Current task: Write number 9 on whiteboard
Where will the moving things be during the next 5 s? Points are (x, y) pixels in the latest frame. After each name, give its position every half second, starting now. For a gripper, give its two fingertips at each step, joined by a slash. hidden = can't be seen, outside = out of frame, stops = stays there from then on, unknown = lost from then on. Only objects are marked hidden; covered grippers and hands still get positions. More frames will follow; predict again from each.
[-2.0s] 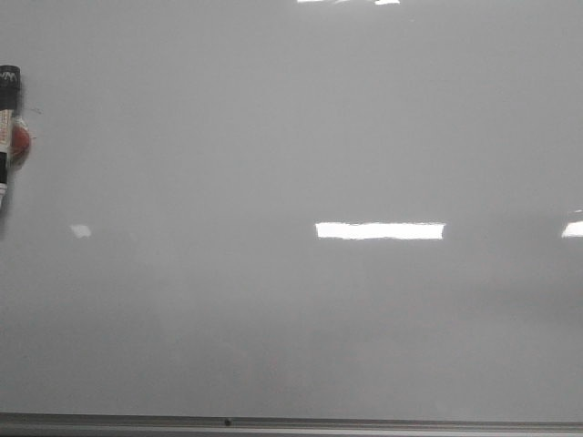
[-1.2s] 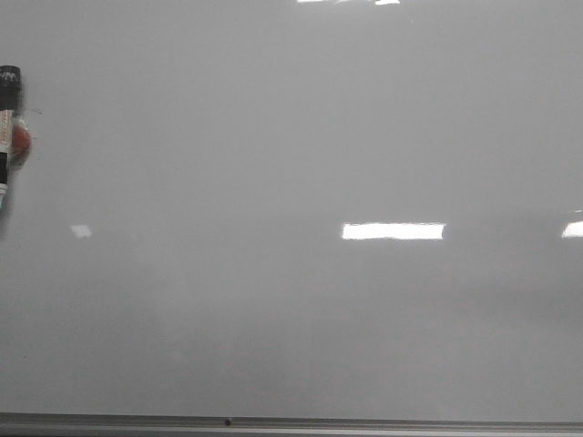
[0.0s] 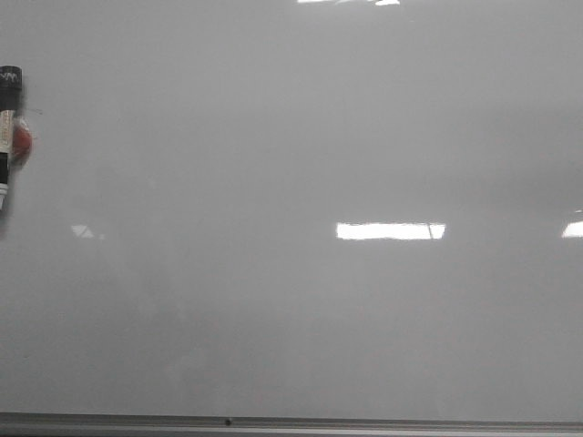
black marker with red magnet: (5, 137) (5, 137) (5, 137) (5, 137) (5, 137) (2, 137) (133, 107) (169, 67) (169, 66) (206, 81) (283, 95)
robot's left gripper: outside outside outside outside/(47, 180) (10, 196)/(43, 194) (13, 195)/(26, 194) (114, 180)/(124, 181) (167, 171)/(162, 172) (168, 171)/(161, 172) (176, 165)/(160, 167) (190, 85)/(190, 82)
robot's right gripper: outside outside outside outside outside outside outside outside outside/(233, 17) outside/(181, 5) (398, 58)/(411, 76)

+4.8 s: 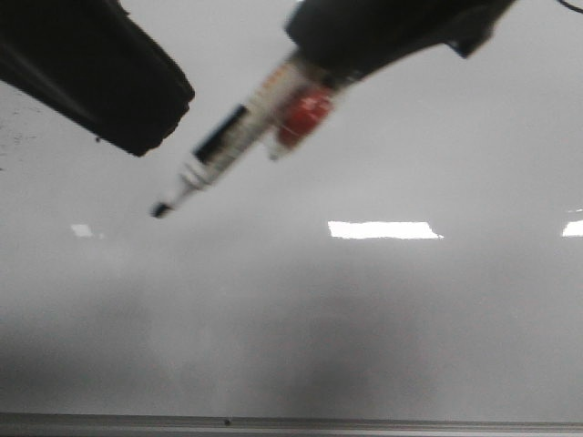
black marker with red magnet: (266, 104) (310, 81) (355, 58) (375, 47) (379, 45) (382, 42) (349, 58) (308, 77) (245, 62) (189, 56) (112, 78)
robot's left gripper: (201, 129)/(199, 133) (129, 124)/(129, 125) (59, 89)/(59, 89) (60, 88)/(60, 88) (60, 88)/(60, 88) (62, 86)/(62, 86) (62, 86)/(62, 86) (76, 46)/(72, 42) (218, 111)/(221, 94) (219, 107)/(219, 102) (119, 170)/(123, 174)
robot's right gripper: (273, 27)/(290, 55) outside (396, 14)/(413, 24) (329, 31)/(346, 40) (395, 30)/(412, 39) (401, 0)/(417, 10) (382, 132)/(399, 138) (319, 24)/(333, 40) outside outside outside

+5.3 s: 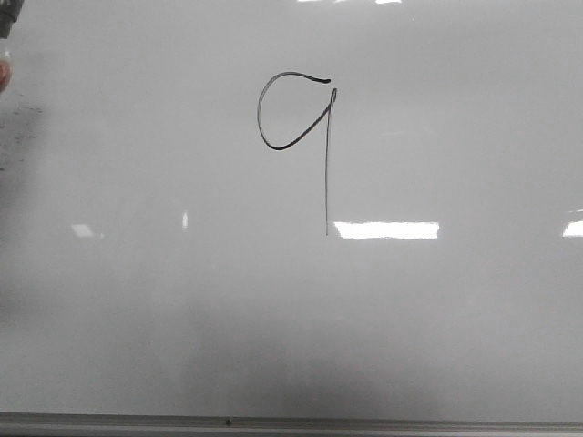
black marker with red magnet: (0, 64) (13, 131) (14, 133) (23, 134) stops
robot's left gripper: outside (20, 176)/(32, 176) (18, 178)/(38, 177) (3, 176)/(54, 173) outside/(21, 84) outside outside stops

